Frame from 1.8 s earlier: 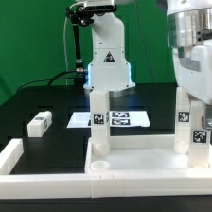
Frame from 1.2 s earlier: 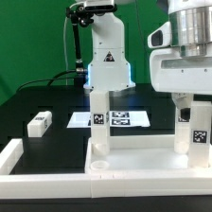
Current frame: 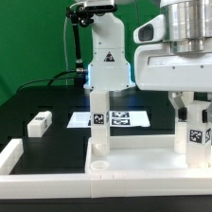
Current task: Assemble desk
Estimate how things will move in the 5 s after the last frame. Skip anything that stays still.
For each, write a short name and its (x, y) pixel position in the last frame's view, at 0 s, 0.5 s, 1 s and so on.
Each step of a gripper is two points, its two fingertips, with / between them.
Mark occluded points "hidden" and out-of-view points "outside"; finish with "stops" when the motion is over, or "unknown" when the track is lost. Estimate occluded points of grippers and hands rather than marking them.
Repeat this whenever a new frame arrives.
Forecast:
white desk top: (152, 160) (152, 160) (152, 159) (152, 159) (152, 160) (152, 160) (152, 160) (152, 160) (150, 157) (140, 154) (137, 153)
white desk leg: (199, 135) (200, 135) (200, 135) (200, 135) (200, 135) (200, 135) (200, 135) (200, 135) (199, 135) (188, 135) (183, 135)
white desk leg: (100, 123) (100, 123) (100, 122) (100, 122) (100, 123) (100, 123) (100, 123) (100, 123) (101, 120) (102, 115) (103, 114)
gripper: (187, 120)/(205, 122) (188, 118)/(197, 122) (191, 117)/(190, 122) (190, 114)/(192, 123) (182, 114)/(209, 119) (187, 114)/outside (187, 116)/outside (185, 120)/outside (192, 120)/outside (178, 119)/(198, 122) (174, 118)/(194, 121)

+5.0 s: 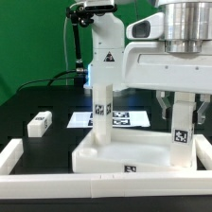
white desk leg: (183, 135) (186, 134) stops
white desk leg: (103, 114) (99, 117) (98, 118) stops
gripper: (174, 118)/(194, 121) (144, 64)/(189, 60) (135, 64)/(178, 61) (123, 59)/(167, 55) (62, 39)/(104, 34) (57, 52)/(98, 48) (13, 88)/(48, 84) (21, 91)/(55, 86) (16, 110)/(46, 107) (15, 116)/(44, 113) (15, 119)/(44, 118)

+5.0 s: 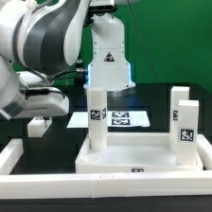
white desk leg: (40, 124) (40, 124) (39, 124) (39, 124) (39, 119) (39, 93) (38, 87) (38, 80) (57, 81) (73, 85) (75, 97)
gripper: (15, 119)/(44, 118) (22, 124)/(48, 125) (26, 124)/(44, 125) (29, 124)/(41, 124) (29, 115)/(41, 115) (28, 94)/(41, 95) (26, 91)/(40, 91) (27, 73)/(44, 73) (31, 74)/(48, 75) (72, 70)/(91, 69) (67, 78)/(85, 78)

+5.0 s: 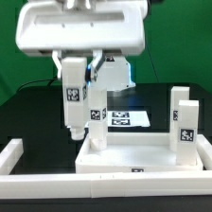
white desk leg: (75, 97) (75, 104) (81, 112) (87, 120) (91, 129) (91, 130) (90, 130) (89, 131) (89, 131) (90, 131) (91, 131)
gripper: (67, 78)/(85, 78) (70, 83)/(88, 83) (71, 89)/(89, 89) (83, 104)/(100, 105) (83, 113)/(100, 114) (83, 115)/(100, 116) (73, 114)/(110, 117) (72, 114)/(111, 117) (69, 99)/(108, 99) (73, 106)/(111, 103) (74, 113)/(104, 112)

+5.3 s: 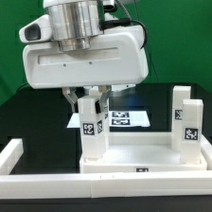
white desk top: (142, 155) (143, 155) (146, 156) stops
white desk leg: (192, 132) (192, 132) (197, 131) stops
white desk leg: (99, 118) (99, 118) (97, 121) stops
white desk leg: (92, 131) (93, 131) (99, 133) (99, 134) (99, 135) (99, 135) (99, 136) stops
gripper: (81, 113)/(97, 113) (84, 112)/(95, 114) (98, 114)/(97, 117) (93, 112)/(104, 117) (85, 113)/(114, 114) (85, 124)/(125, 122) (92, 124)/(109, 125) (96, 122)/(105, 126) (102, 122)/(100, 127) (92, 121)/(110, 128) (87, 123)/(118, 126)

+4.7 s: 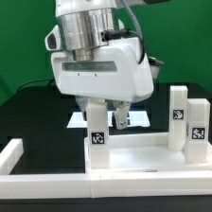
white desk top: (146, 157) (146, 157) (147, 158) (149, 158) (150, 159) stops
white desk leg: (197, 132) (197, 132) (198, 132) (199, 133) (200, 134) stops
white desk leg: (178, 118) (178, 118) (178, 118) (180, 119) (182, 120) (184, 120) stops
gripper: (91, 122)/(117, 127) (80, 124)/(117, 124) (88, 124)/(105, 125) (92, 123)/(99, 127) (101, 122)/(95, 128) (97, 120)/(102, 129) (89, 122)/(114, 128) (80, 123)/(114, 125) (88, 123)/(101, 126) (90, 122)/(93, 126) (97, 121)/(91, 127)

